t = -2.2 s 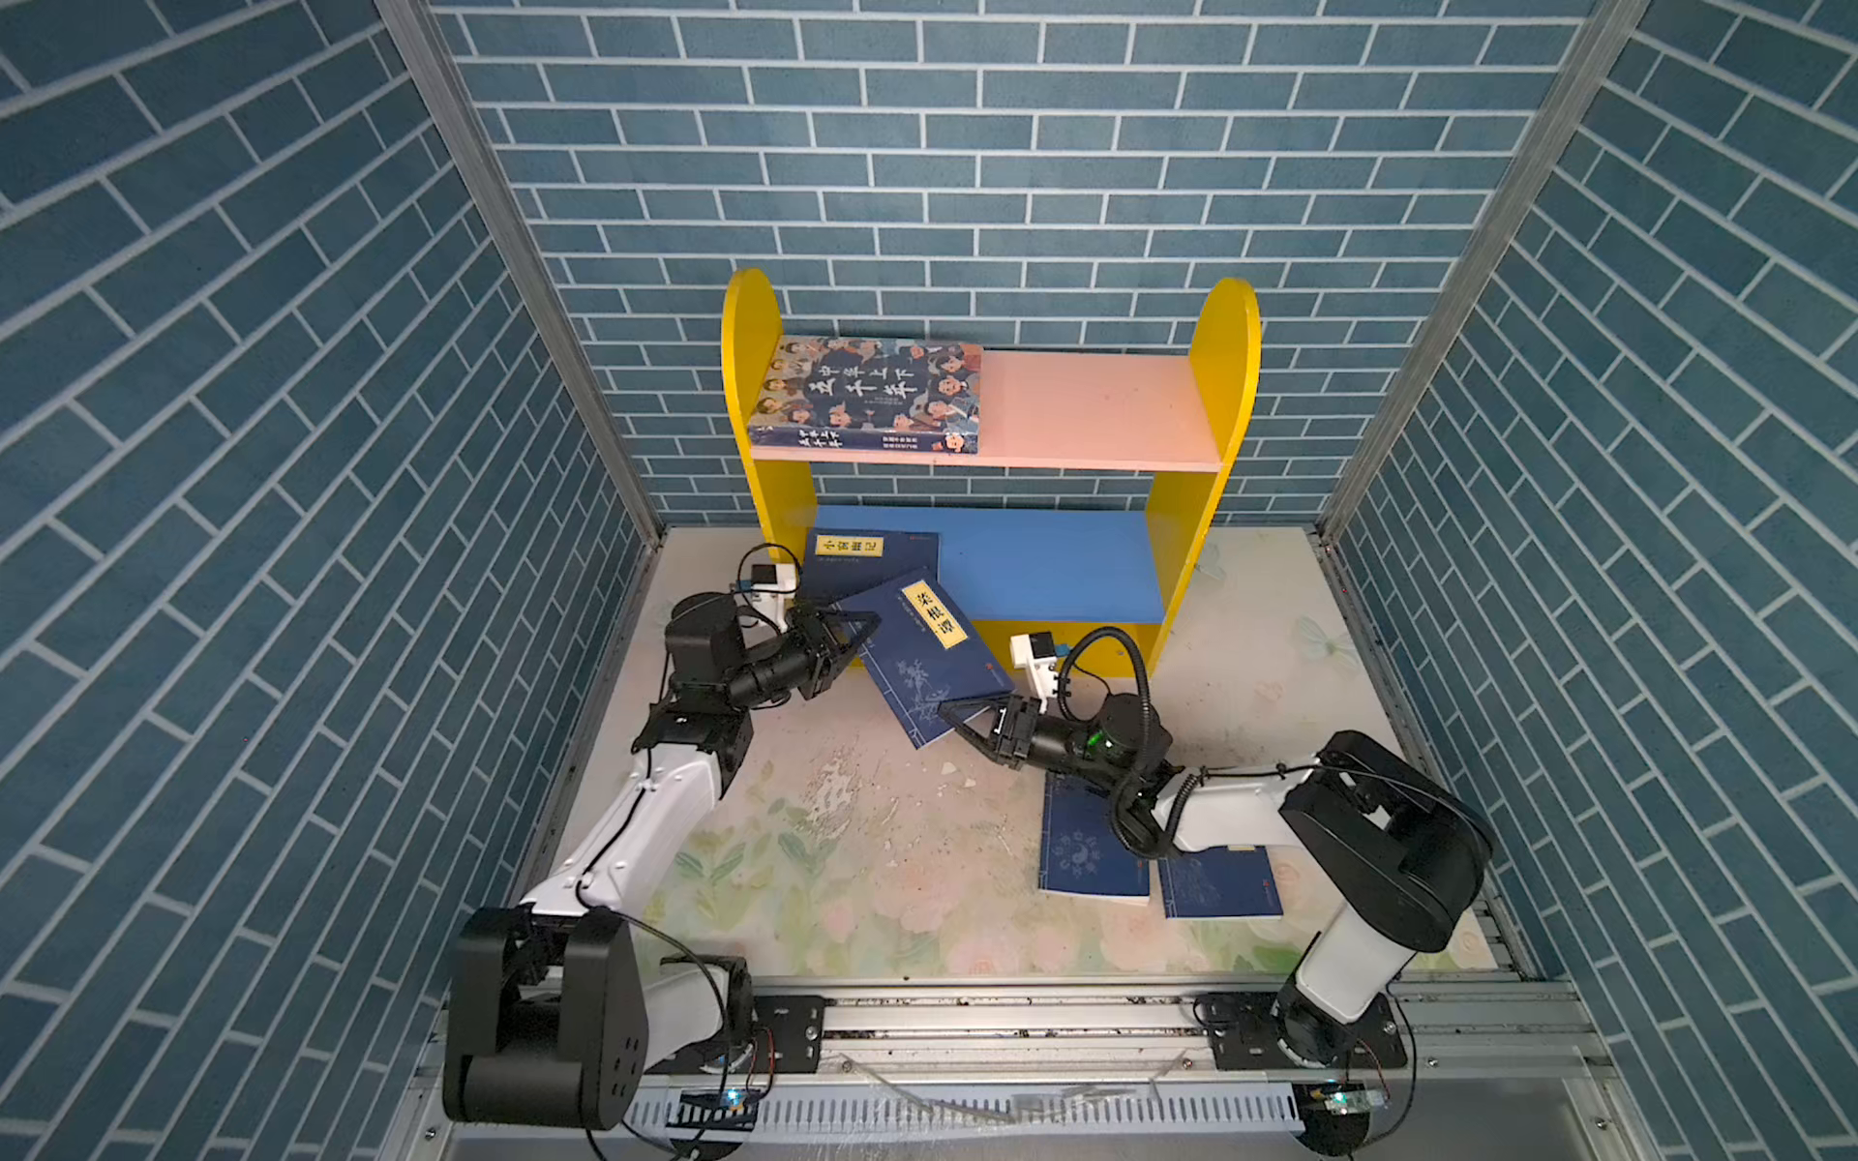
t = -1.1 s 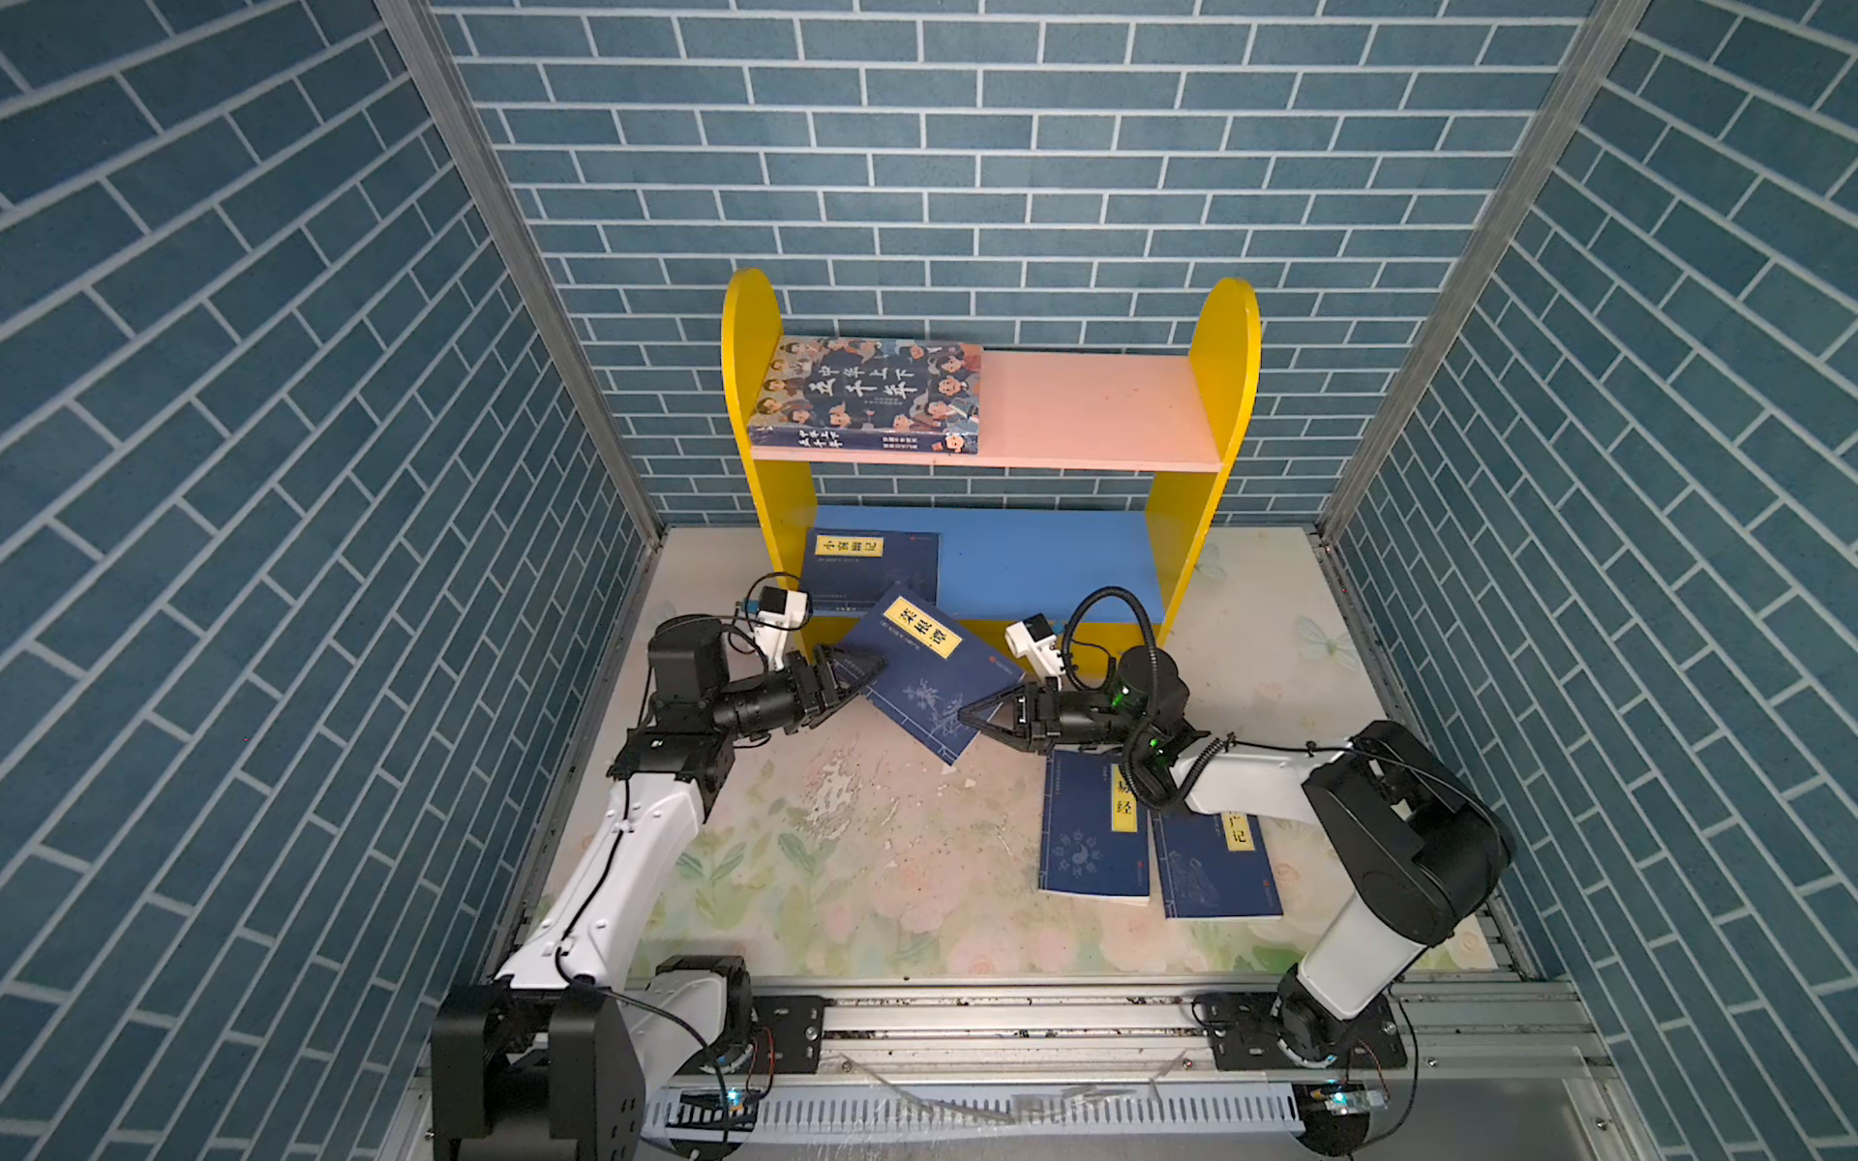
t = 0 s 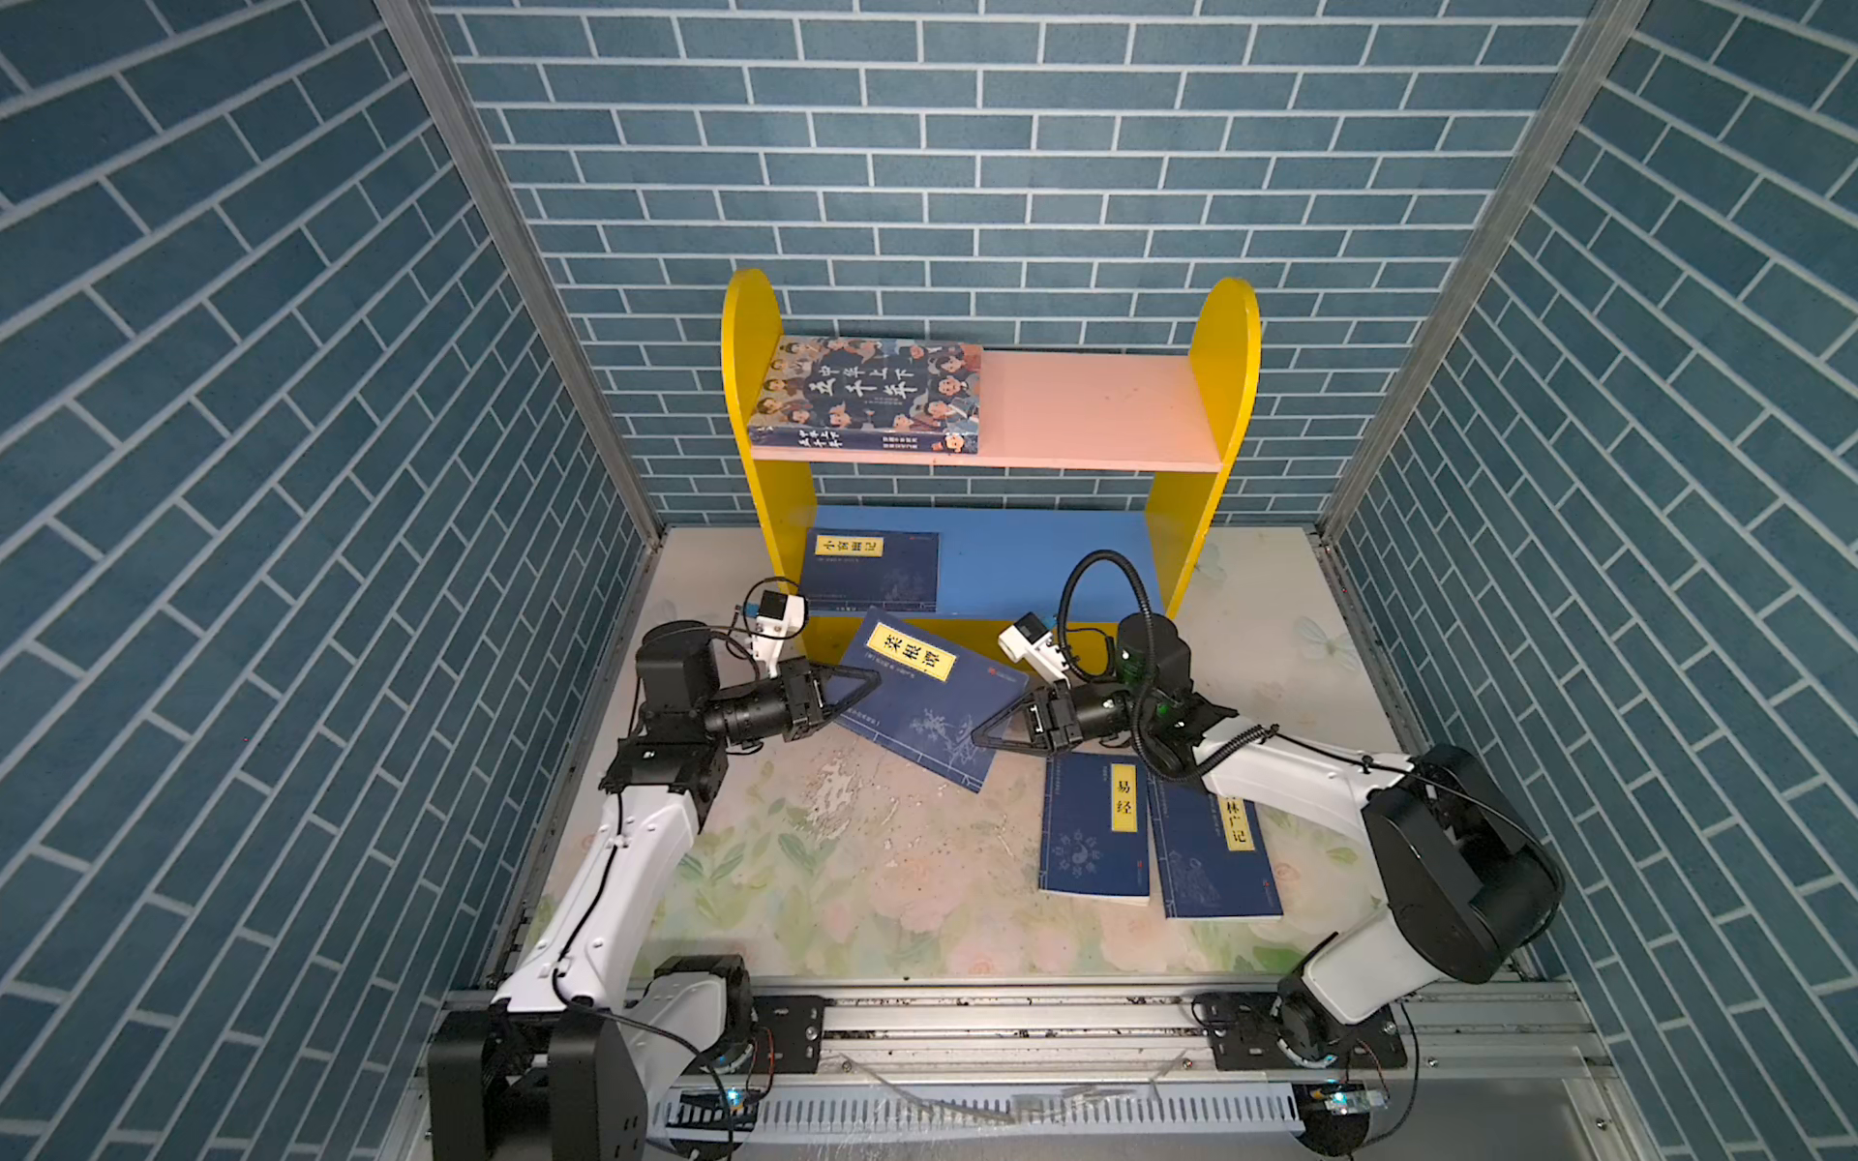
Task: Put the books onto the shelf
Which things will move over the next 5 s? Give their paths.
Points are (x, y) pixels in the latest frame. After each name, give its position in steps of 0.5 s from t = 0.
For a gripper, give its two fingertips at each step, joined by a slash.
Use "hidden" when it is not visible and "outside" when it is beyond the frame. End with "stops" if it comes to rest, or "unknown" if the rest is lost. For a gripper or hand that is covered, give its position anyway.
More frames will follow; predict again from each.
navy book with three-character yellow label: (929, 697) (915, 679) (907, 650) (901, 644) (897, 613) (903, 579) (890, 571) stops
robot's left gripper: (877, 681)/(878, 679) (872, 664)/(873, 662) (863, 639)/(865, 637) (855, 643)/(857, 640) (810, 662)/(832, 639) (794, 661)/(814, 636) stops
robot's right gripper: (975, 736)/(974, 737) (972, 711)/(970, 717) (967, 697)/(965, 702) (958, 688)/(958, 690) (957, 649)/(957, 651) (954, 612)/(954, 615) (937, 595)/(938, 597) (928, 586)/(930, 589) (926, 583)/(934, 594) (933, 579)/(947, 590) (946, 587)/(957, 594)

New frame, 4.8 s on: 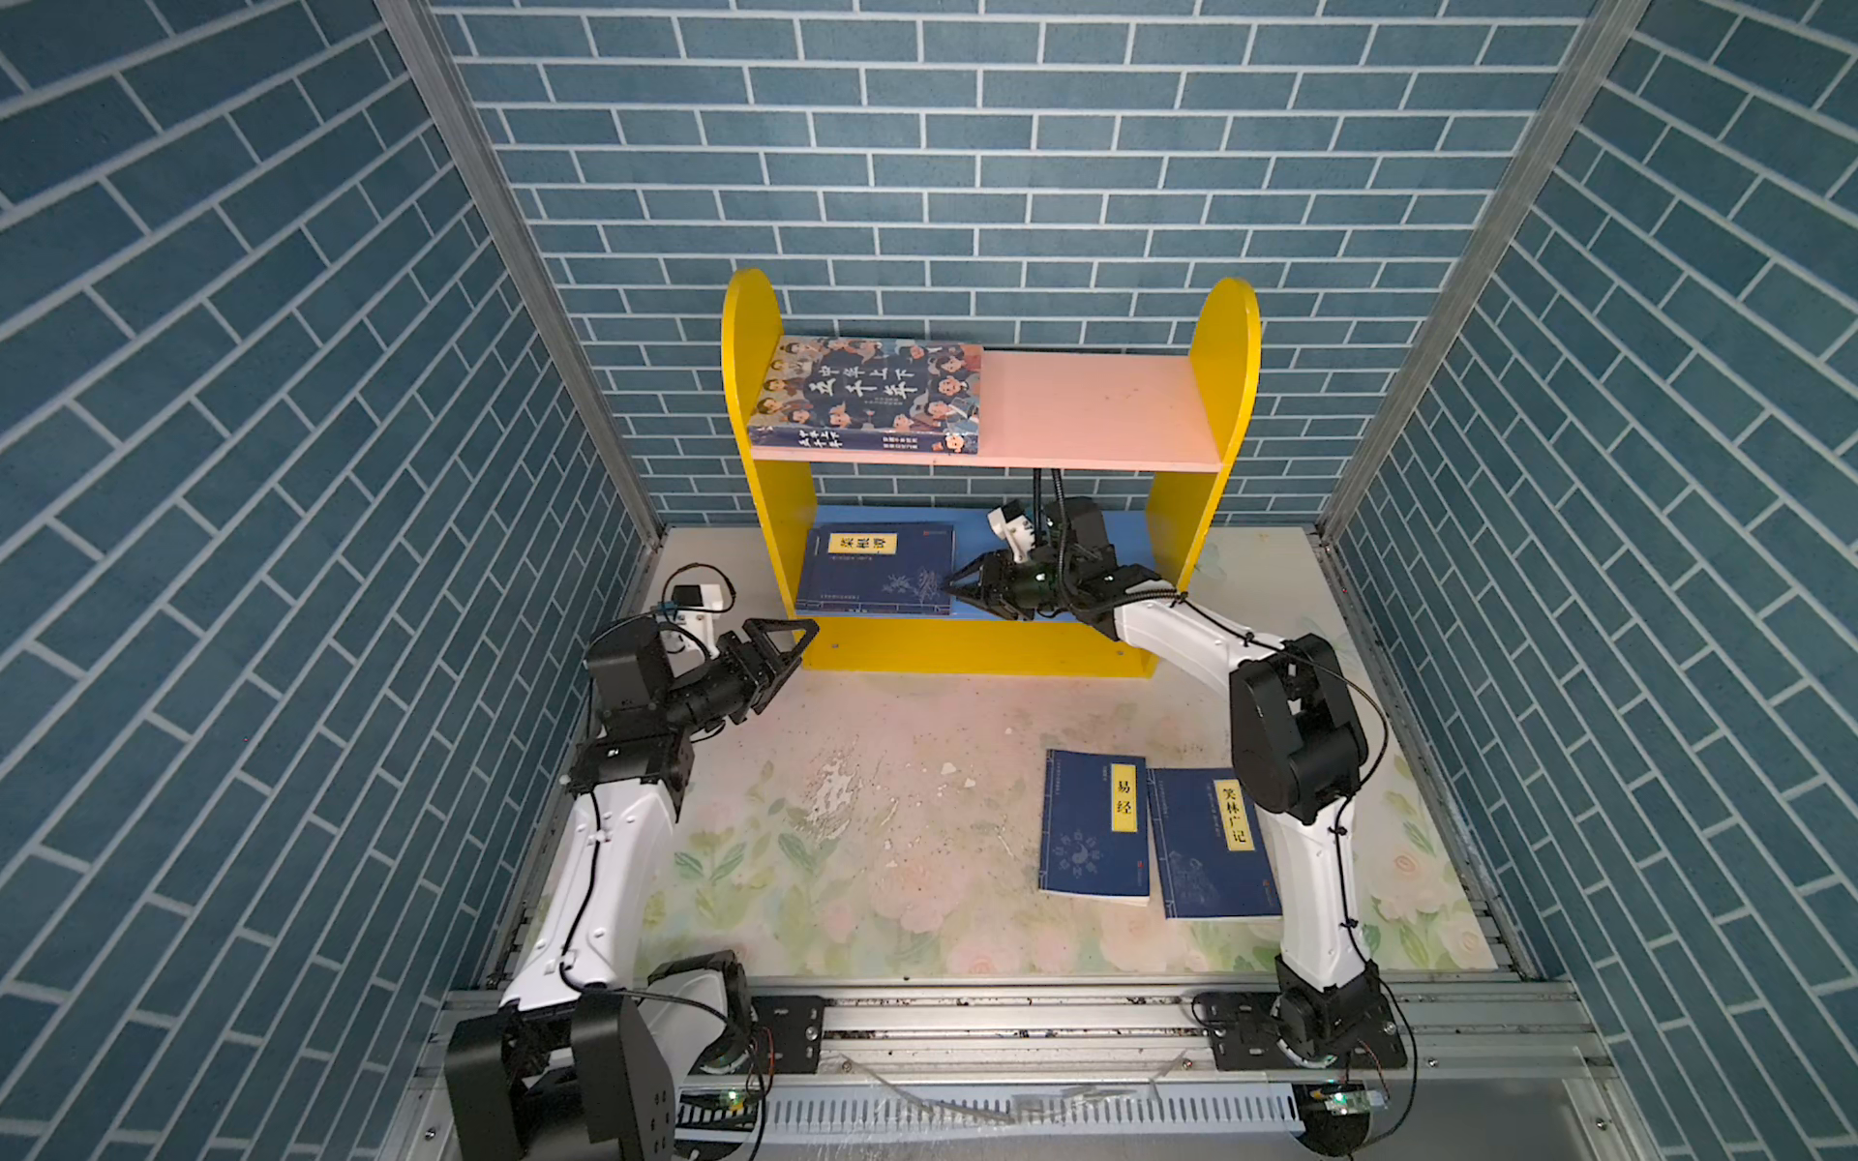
robot's left gripper: (798, 653)/(814, 625) (798, 653)/(814, 626) (788, 641)/(812, 621) (793, 642)/(817, 632) (814, 642)/(828, 638) (818, 630)/(827, 627) stops
robot's right gripper: (943, 585)/(957, 594) (947, 587)/(954, 592) (945, 582)/(949, 585) (942, 581)/(945, 584) (934, 580)/(937, 583) (931, 576)/(937, 580) (947, 596)/(952, 599) (948, 626)/(950, 627) (939, 623)/(940, 624) (929, 621)/(930, 622) (920, 617)/(921, 617)

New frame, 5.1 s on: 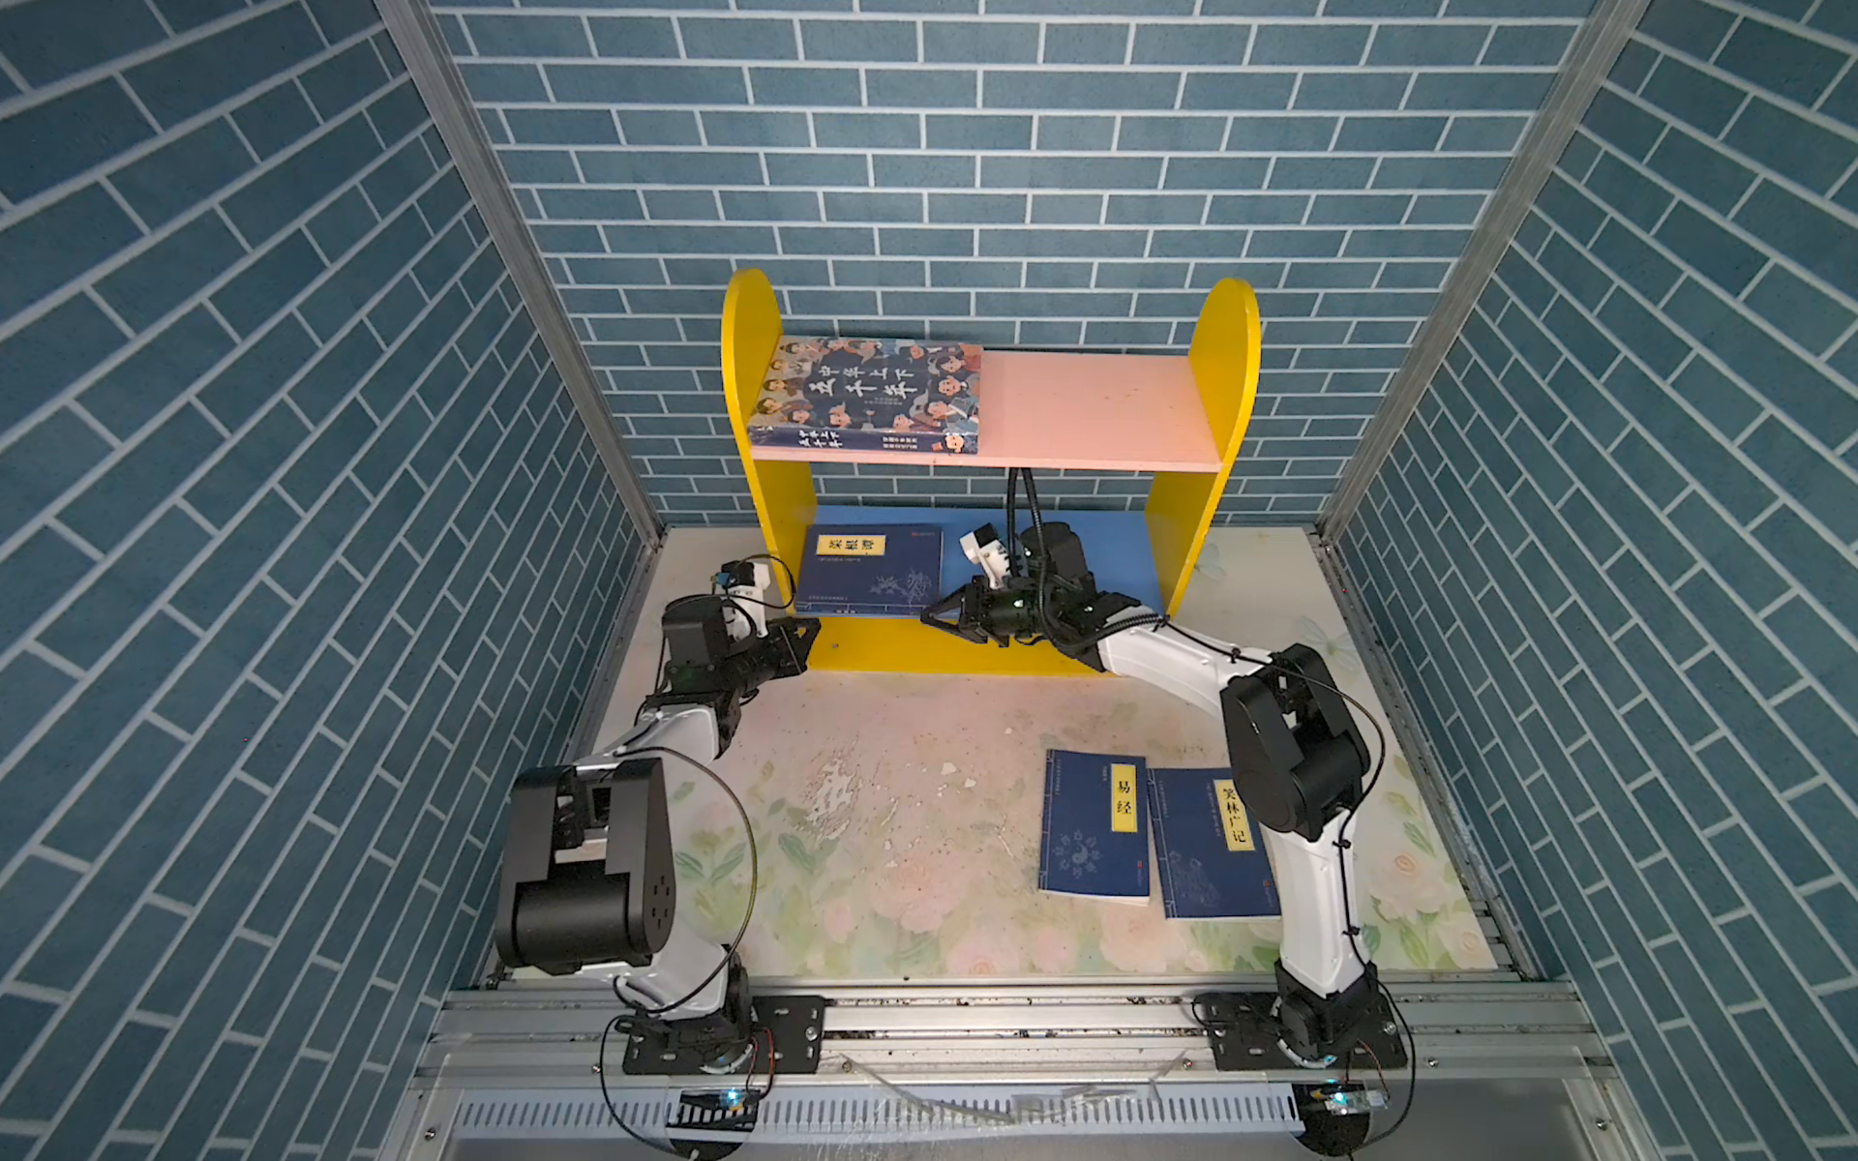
robot's right gripper: (920, 618)/(921, 618) (920, 626)/(921, 626) (917, 623)/(917, 623) (920, 620)/(921, 620) (918, 614)/(919, 614) (929, 633)/(931, 634) (939, 614)/(941, 616) (948, 593)/(950, 595) (943, 594)/(945, 596) stops

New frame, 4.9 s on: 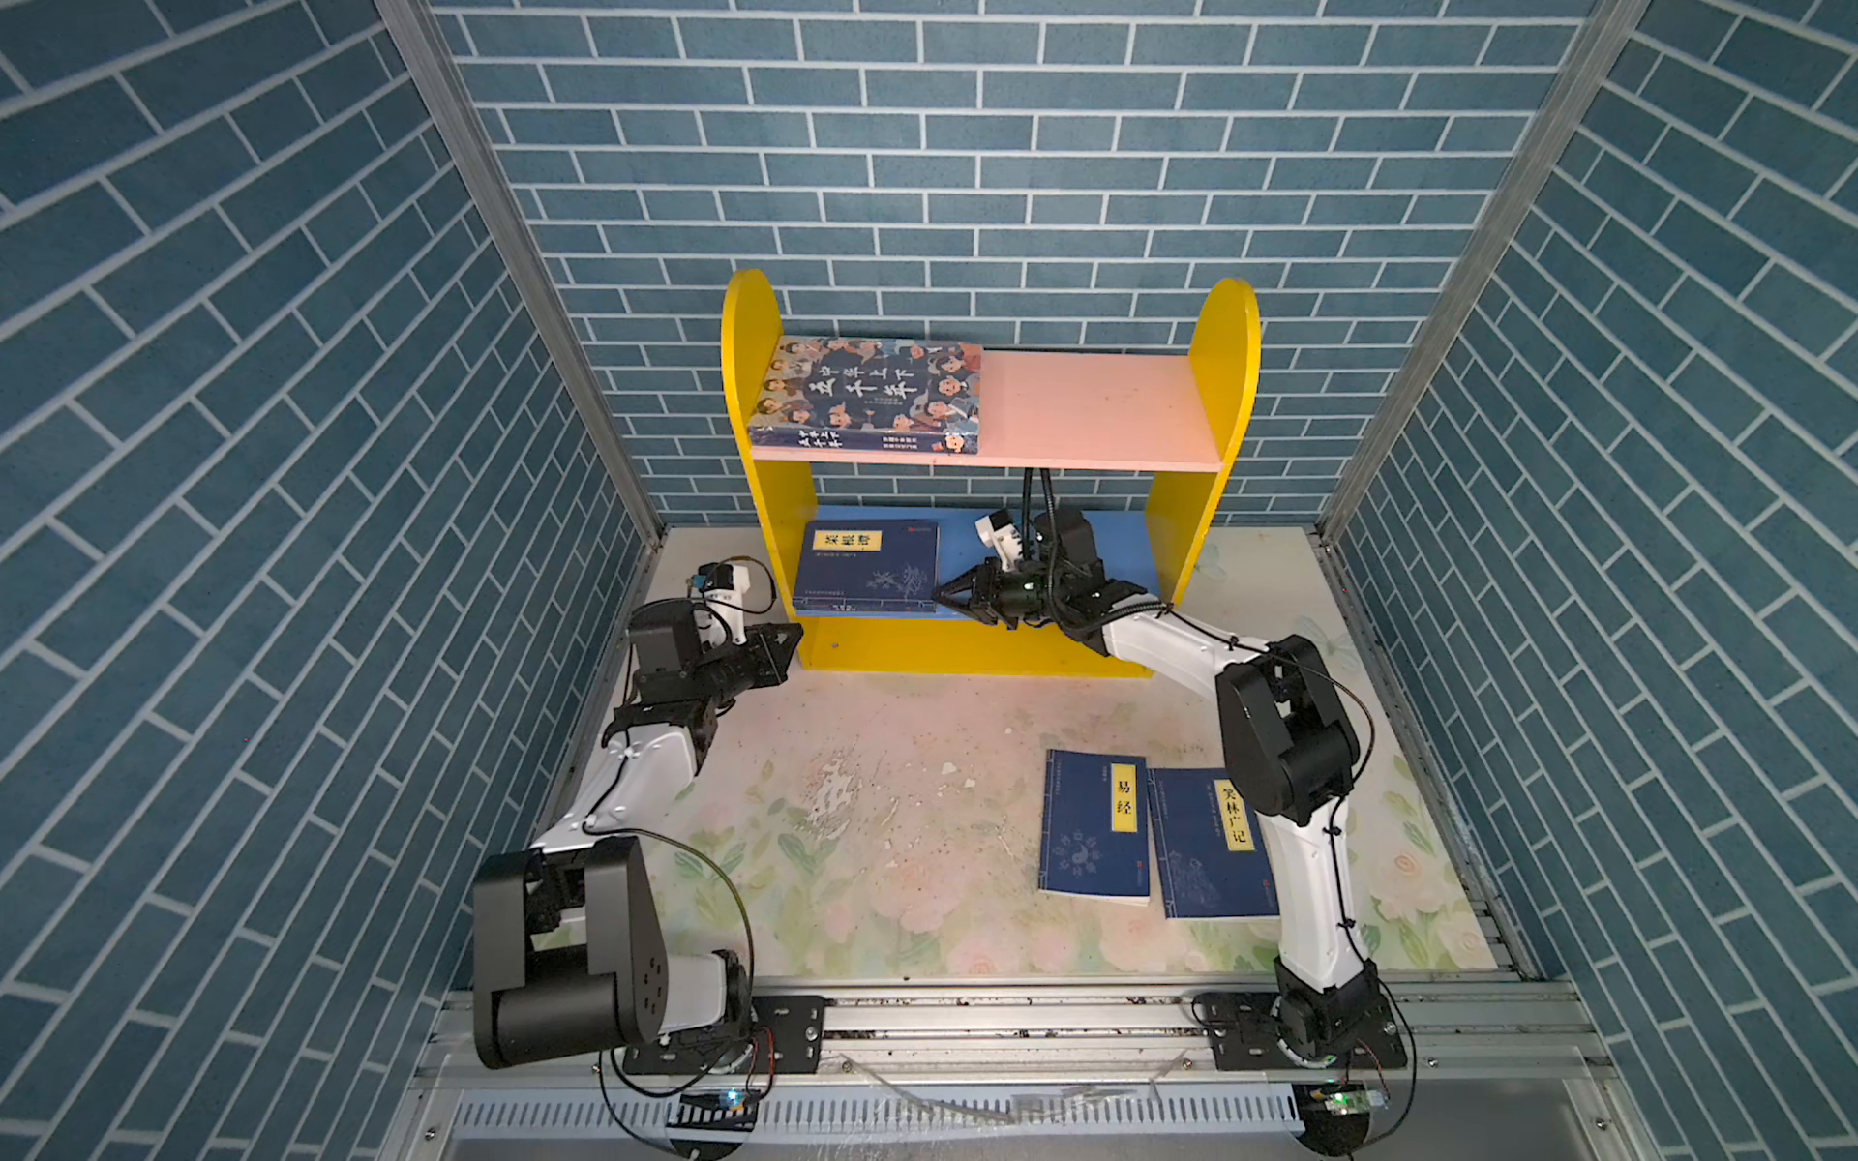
robot's left gripper: (796, 629)/(800, 628) (797, 630)/(801, 629) (798, 632)/(802, 631) (798, 631)/(802, 631) (798, 631)/(802, 631) (797, 631)/(802, 630) (797, 631)/(802, 630) (798, 640)/(804, 639) (801, 659)/(819, 658) (876, 695)/(901, 704) (906, 715)/(934, 718)
robot's right gripper: (931, 596)/(934, 597) (941, 615)/(943, 616) (912, 614)/(914, 615) (911, 618)/(913, 619) (915, 621)/(916, 622) (917, 617)/(919, 618) (917, 616)/(919, 617) (928, 636)/(932, 639) (949, 715)/(964, 718) (1046, 794)/(1085, 799) (1106, 806)/(1153, 824)

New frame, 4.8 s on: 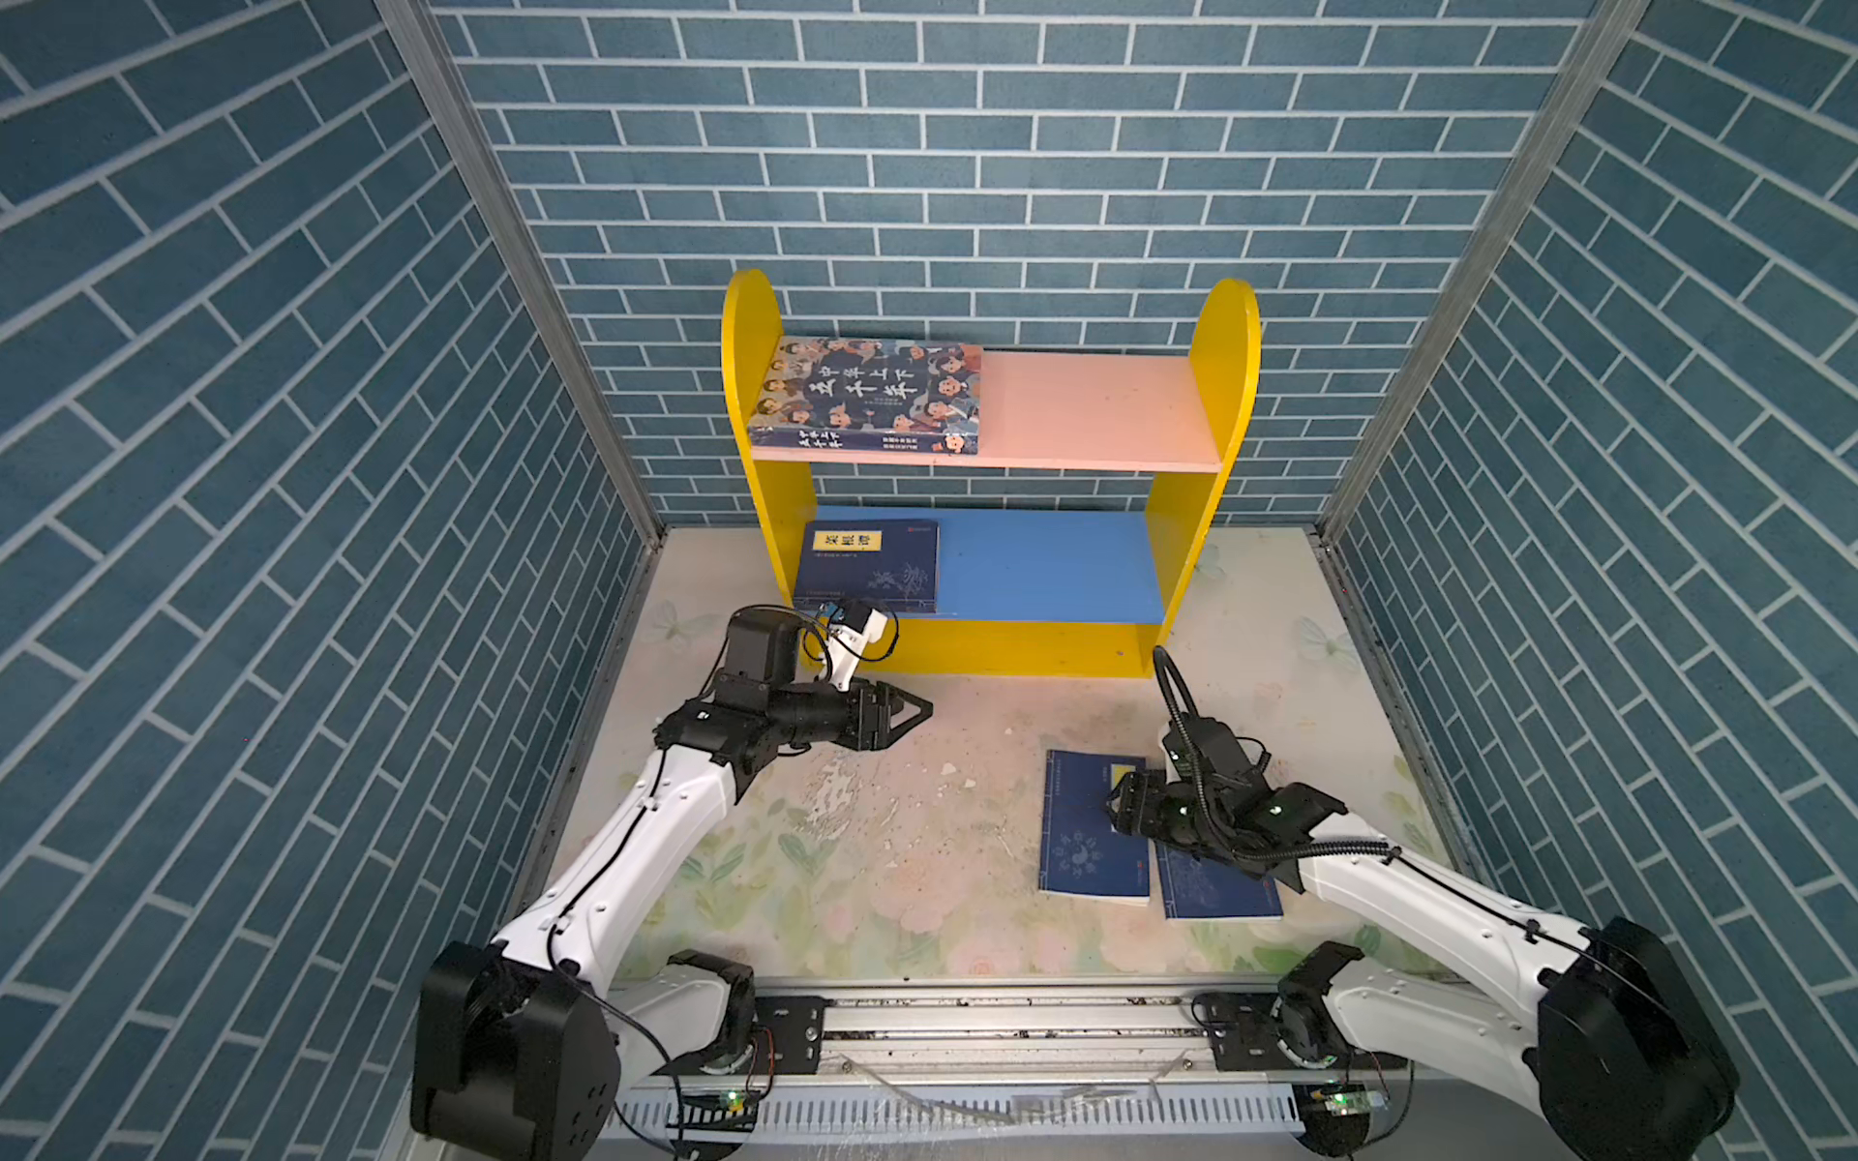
navy book with two-character yellow label: (1095, 821) (1083, 819) (1027, 821) (1021, 821) (1004, 819) (1004, 821) (1004, 821) (1006, 820) (1006, 816) (1011, 809) (1013, 801)
robot's left gripper: (905, 703)/(931, 709) (903, 744)/(935, 743) (900, 790)/(933, 782) (928, 824)/(960, 820) (952, 821)/(980, 819) (954, 821)/(982, 818) (953, 823)/(981, 822) (953, 827)/(980, 826) (954, 829)/(981, 829) (923, 789)/(950, 788) (925, 787)/(955, 783)
robot's right gripper: (1104, 805)/(1150, 820) (1090, 804)/(1131, 821) (1041, 821)/(1077, 832) (1035, 826)/(1068, 840) (1027, 822)/(1051, 835) (1043, 836)/(1048, 838) (1043, 830)/(1046, 832) (1040, 827)/(1059, 837) (1043, 824)/(1046, 826) (1054, 800)/(1056, 802) (1049, 794)/(1051, 796)

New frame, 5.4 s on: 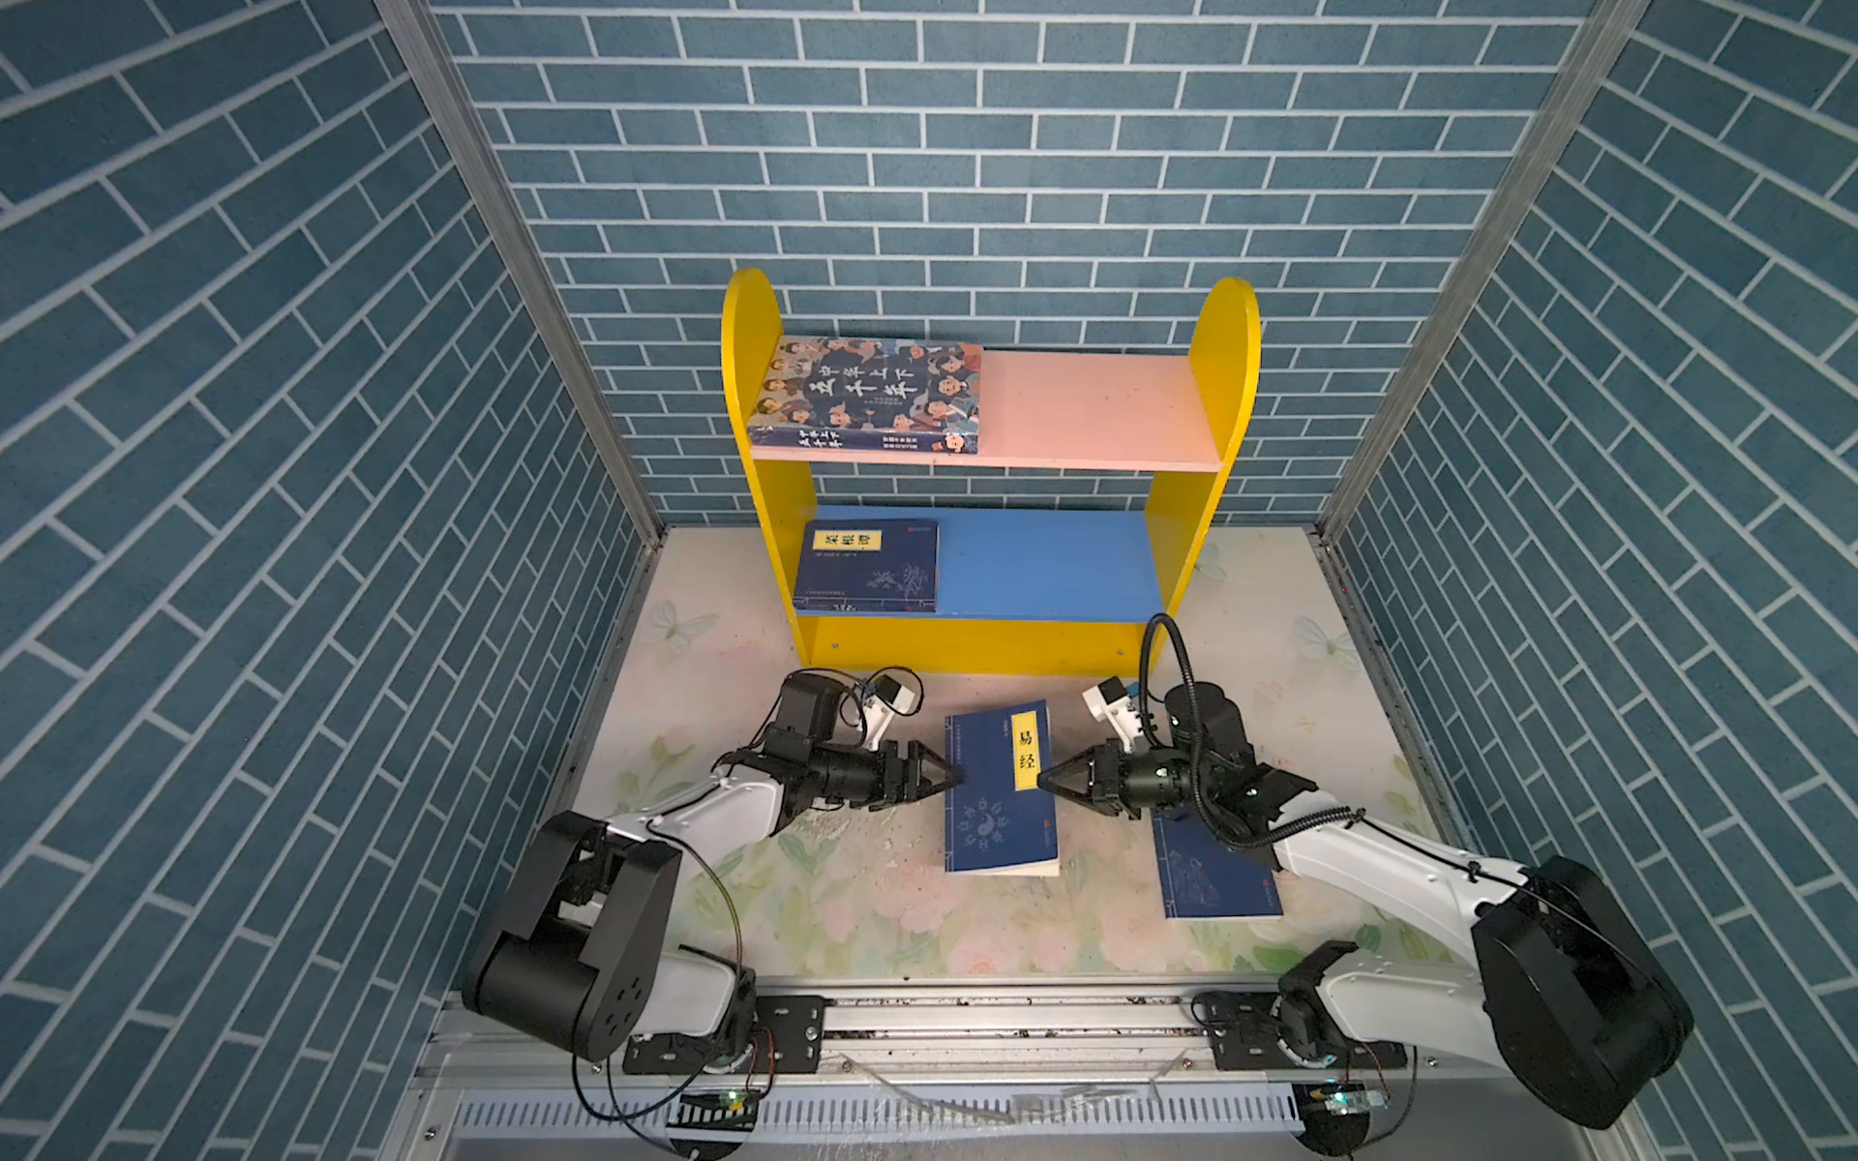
navy book with two-character yellow label: (999, 787) (989, 782) (985, 772) (987, 726) (965, 668) (935, 615) (935, 615) (932, 615) (929, 627) (955, 637) (981, 662)
robot's left gripper: (932, 785)/(961, 778) (949, 777)/(961, 769) (953, 766)/(955, 764) (952, 711)/(954, 710) (927, 659)/(930, 657) (897, 614)/(899, 611) (896, 619)/(897, 615) (896, 616)/(897, 613) (895, 631)/(896, 628) (891, 664)/(903, 650) (888, 692)/(902, 688)
robot's right gripper: (1041, 780)/(1042, 781) (1031, 773)/(1033, 774) (1030, 771)/(1037, 776) (1051, 736)/(1072, 747) (1055, 732)/(1068, 750) (1008, 731)/(1017, 750) (977, 689)/(978, 705) (960, 665)/(959, 682) (964, 661)/(964, 672) (975, 662)/(975, 664) (1028, 686)/(1028, 687)

